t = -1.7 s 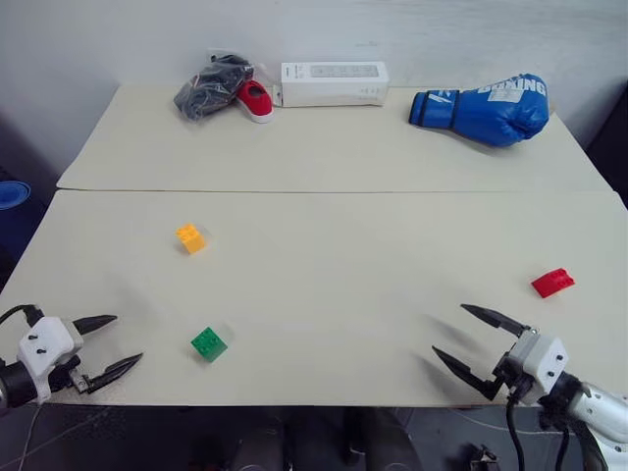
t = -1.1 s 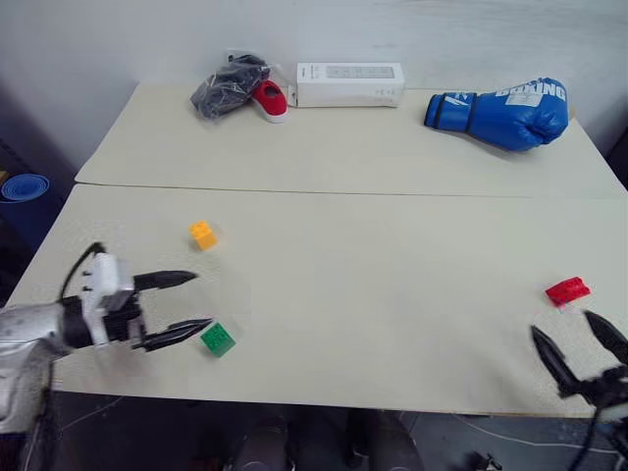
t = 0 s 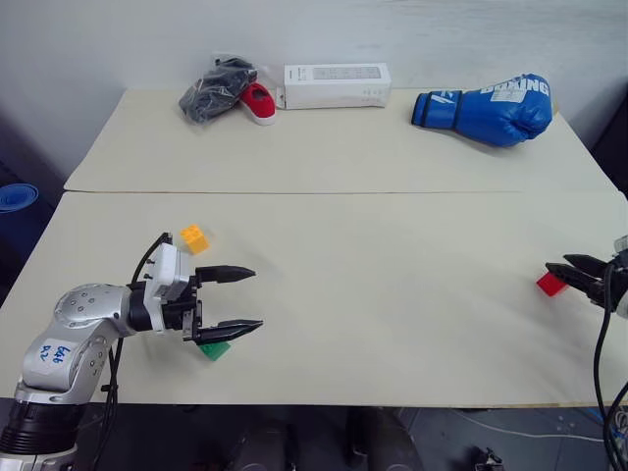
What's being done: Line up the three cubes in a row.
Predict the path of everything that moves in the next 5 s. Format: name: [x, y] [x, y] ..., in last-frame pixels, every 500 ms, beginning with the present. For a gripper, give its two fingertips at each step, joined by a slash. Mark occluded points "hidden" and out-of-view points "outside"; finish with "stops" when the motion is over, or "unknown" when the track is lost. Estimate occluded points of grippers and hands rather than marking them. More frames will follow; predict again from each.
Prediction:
red toy block: [555, 282] [547, 283] [539, 283] [537, 284] [485, 282] [402, 278] [396, 282] [397, 282] [397, 282] [394, 282] [401, 283]
green toy block: [212, 344] [212, 344] [210, 345] [210, 345] [210, 345] [211, 344] [211, 343] [213, 342] [213, 341] [211, 343] [225, 328]
left gripper: [256, 273]/[264, 322] [256, 270]/[264, 319] [257, 265]/[264, 315] [258, 265]/[265, 315] [257, 266]/[264, 315] [254, 267]/[262, 316] [242, 266]/[252, 314] [171, 284]/[192, 320] [121, 315]/[150, 340] [204, 314]/[225, 352] [231, 311]/[245, 339]
right gripper: [562, 256]/[545, 264] [566, 262]/[541, 275] [563, 270]/[534, 291] [535, 267]/[518, 285] [464, 267]/[460, 284] [378, 271]/[381, 291] [376, 265]/[380, 296] [402, 258]/[402, 307] [429, 279]/[420, 332] [417, 298]/[412, 358] [421, 295]/[414, 353]

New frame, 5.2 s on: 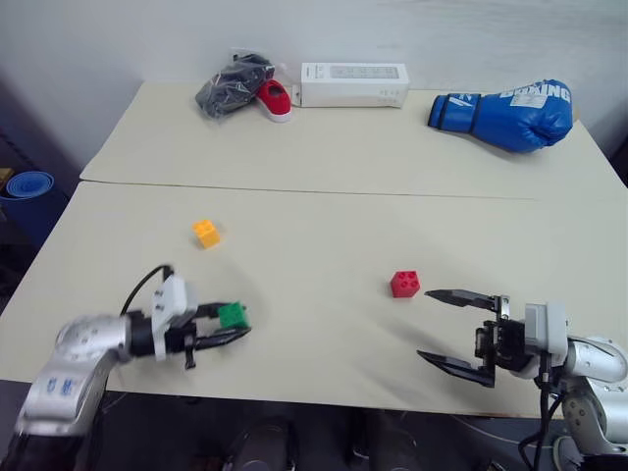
green toy block: [234, 318] [323, 283] [333, 284] [339, 286] [337, 287] [340, 287] [334, 287] stops
yellow toy block: [206, 234] [199, 235] [202, 234] [202, 234] [200, 235] [204, 234] [196, 237] [191, 237] [244, 258] [268, 286] [264, 286]
left gripper: [242, 306]/[251, 329] [330, 274]/[334, 297] [342, 274]/[343, 299] [340, 269]/[339, 300] [203, 272]/[226, 303] [138, 271]/[172, 292] [168, 228]/[195, 250] [190, 229]/[210, 246] [248, 247]/[253, 272] [273, 276]/[276, 299] [257, 267]/[257, 303]
right gripper: [424, 293]/[416, 350] [460, 290]/[443, 343] [461, 294]/[441, 345] [460, 295]/[438, 345] [442, 278]/[419, 329] [424, 278]/[402, 330] [430, 293]/[408, 343] [440, 301]/[416, 350] [441, 303]/[421, 354] [437, 304]/[419, 356] [442, 289]/[428, 344]

